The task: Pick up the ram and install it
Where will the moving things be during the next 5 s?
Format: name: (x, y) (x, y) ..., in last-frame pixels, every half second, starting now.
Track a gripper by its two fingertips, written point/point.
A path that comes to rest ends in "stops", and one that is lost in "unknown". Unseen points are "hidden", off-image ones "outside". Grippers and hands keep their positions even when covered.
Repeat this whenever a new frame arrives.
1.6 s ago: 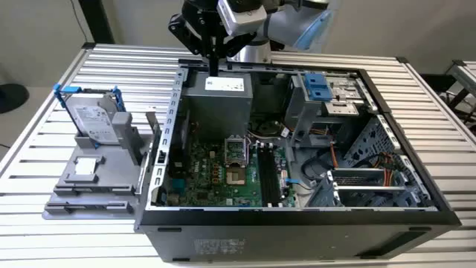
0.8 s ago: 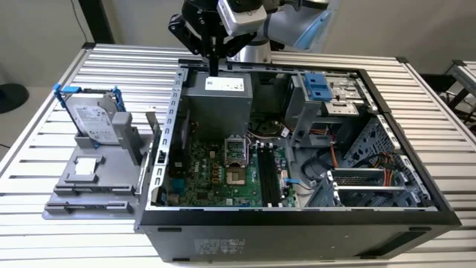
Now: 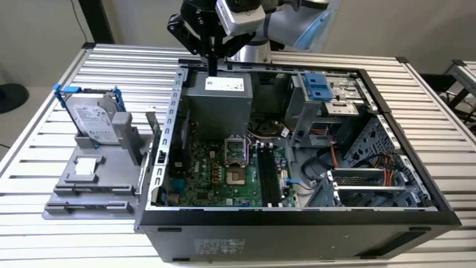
gripper: (214, 73)/(214, 73) (209, 73)/(209, 73) (205, 73)/(205, 73) (201, 73)/(201, 73) (196, 72)/(196, 72) (190, 72)/(190, 72) (184, 72)/(184, 72) (179, 72)/(179, 72) (172, 72)/(172, 72) (164, 71)/(164, 71) (157, 71)/(157, 71)

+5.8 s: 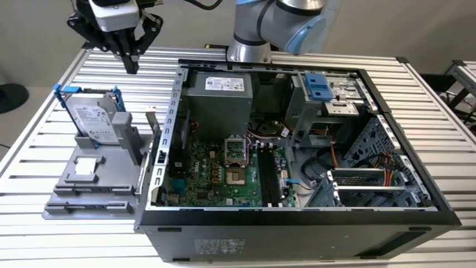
gripper: (138, 70)/(138, 70) (125, 70)/(125, 70) (118, 69)/(118, 69) (110, 69)/(110, 69) (100, 69)/(100, 69) (95, 69)/(95, 69) (94, 71)/(94, 71) (90, 78)/(90, 78) (85, 88)/(85, 88) (80, 97)/(80, 97) (74, 108)/(74, 108)

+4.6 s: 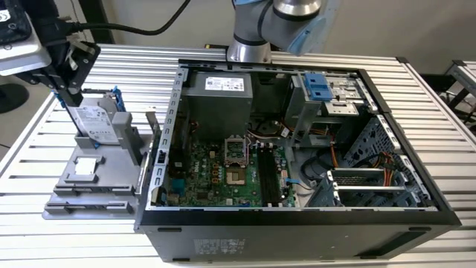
gripper: (79, 100)/(79, 100) (73, 110)/(73, 110) (67, 121)/(67, 121) (62, 131)/(62, 131) (58, 135)/(58, 135) (56, 136)/(56, 136) stops

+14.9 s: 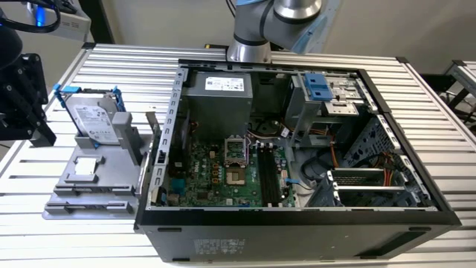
gripper: (48, 141)/(48, 141) (53, 110)/(32, 164) (53, 110)/(32, 164) (53, 110)/(32, 164) (56, 113)/(33, 167) (61, 118)/(36, 171) (64, 121)/(40, 174) (67, 125)/(44, 178) (69, 130)/(47, 181) (70, 134)/(49, 185) (70, 137)/(49, 188)

